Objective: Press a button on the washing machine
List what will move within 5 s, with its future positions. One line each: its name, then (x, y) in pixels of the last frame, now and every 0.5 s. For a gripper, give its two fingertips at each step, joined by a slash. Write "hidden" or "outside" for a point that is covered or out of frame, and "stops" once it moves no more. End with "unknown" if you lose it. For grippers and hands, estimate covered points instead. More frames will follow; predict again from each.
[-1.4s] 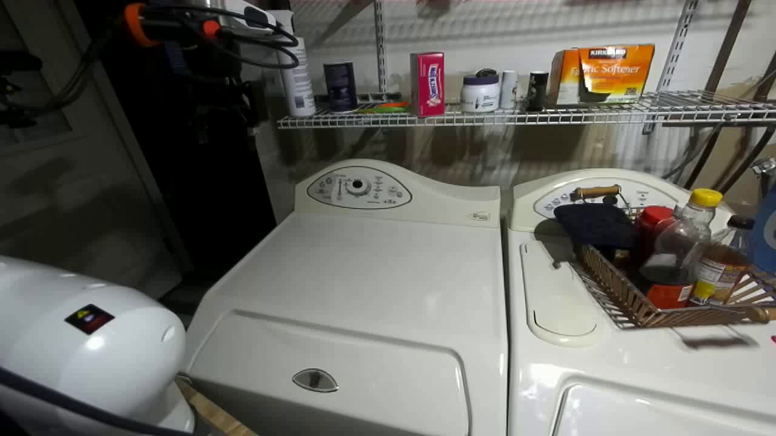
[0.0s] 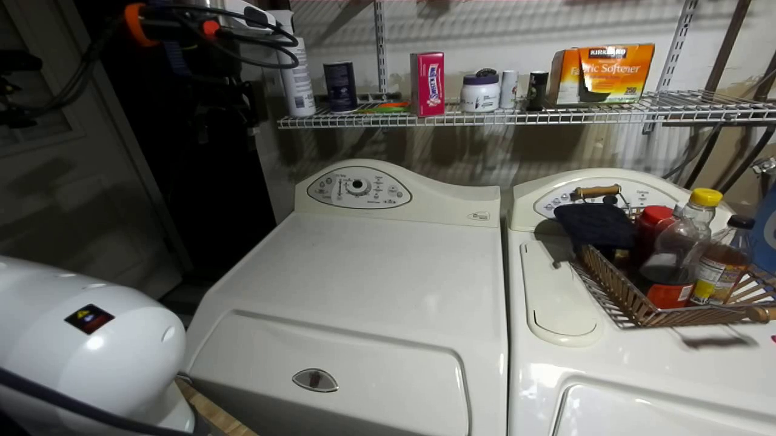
gripper: (253, 149)/(210, 143) (253, 149)/(210, 143) (253, 149)/(210, 143) (288, 153)/(247, 147) (336, 169)/(299, 161) (365, 173)/(330, 167) (375, 177)/(341, 170) (375, 177)/(343, 171) (383, 193)/(367, 190) (382, 193)/(382, 193) (389, 192)/(389, 192)

